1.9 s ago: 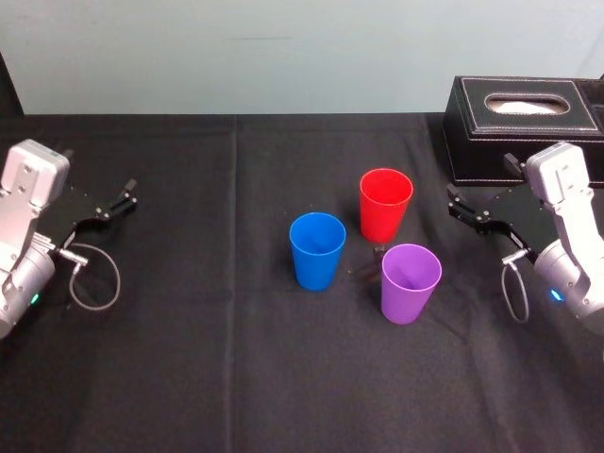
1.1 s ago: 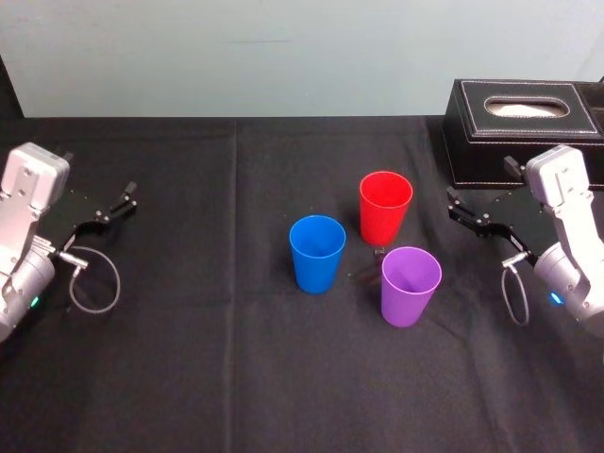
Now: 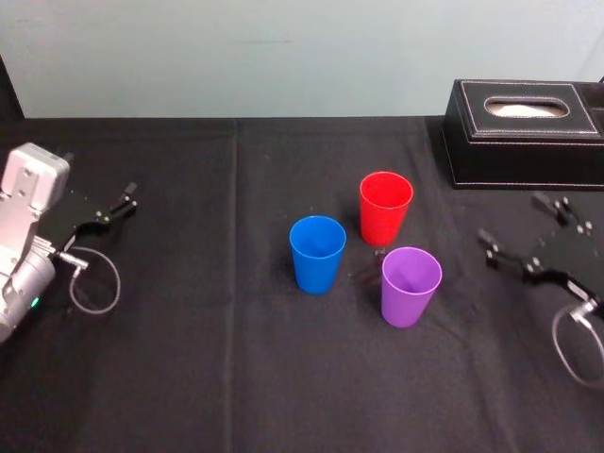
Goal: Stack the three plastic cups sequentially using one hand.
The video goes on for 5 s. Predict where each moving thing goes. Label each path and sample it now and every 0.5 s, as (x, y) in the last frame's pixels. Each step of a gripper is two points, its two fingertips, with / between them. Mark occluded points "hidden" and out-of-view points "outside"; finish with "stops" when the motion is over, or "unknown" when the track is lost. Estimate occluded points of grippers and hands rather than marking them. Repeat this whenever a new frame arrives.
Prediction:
purple plastic cup: (410, 285) (410, 285) (410, 285) (409, 284) (410, 281) (411, 270) (411, 251) (404, 180) (398, 136) (395, 146) (390, 166)
robot's right gripper: (480, 227)/(531, 194) (459, 322)/(495, 276) (415, 315)/(453, 273) (392, 298)/(431, 261) (379, 282)/(418, 246) (380, 279)/(415, 247) (381, 252)/(411, 224) (372, 170)/(404, 141) (367, 134)/(399, 110) (367, 145)/(398, 121) (363, 148)/(394, 125)

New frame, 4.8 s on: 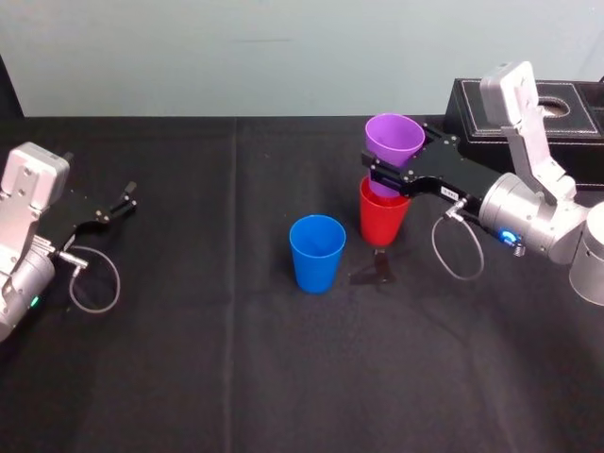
purple plastic cup: (393, 153) (387, 187) (385, 200) stops
blue plastic cup: (317, 253) (317, 253) (317, 253) (317, 253) (317, 253) (317, 253) (316, 251) (314, 249) (315, 238) (331, 193) (370, 158)
robot's right gripper: (364, 148)/(395, 125) (360, 151)/(399, 123) (359, 153)/(401, 122) (359, 198)/(402, 162) (347, 275)/(387, 235) (317, 277)/(358, 238) (297, 256)/(340, 221) (291, 251)/(334, 217) (294, 244)/(329, 218) (300, 199)/(334, 170) (359, 142)/(394, 116)

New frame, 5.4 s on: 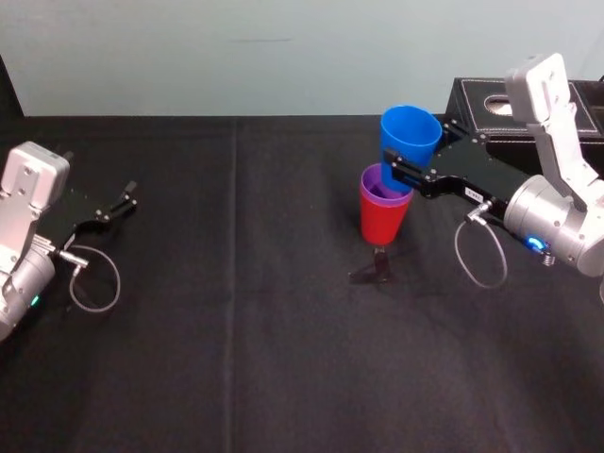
blue plastic cup: (409, 146) (406, 153) (399, 155) (393, 168) (394, 174) (388, 193) stops
robot's right gripper: (386, 146)/(422, 122) (383, 151)/(419, 128) (377, 153)/(412, 130) (371, 167)/(405, 145) (373, 172)/(407, 150) (369, 175)/(413, 146) (370, 173)/(415, 142) (417, 167)/(471, 138) (448, 199)/(505, 180) stops

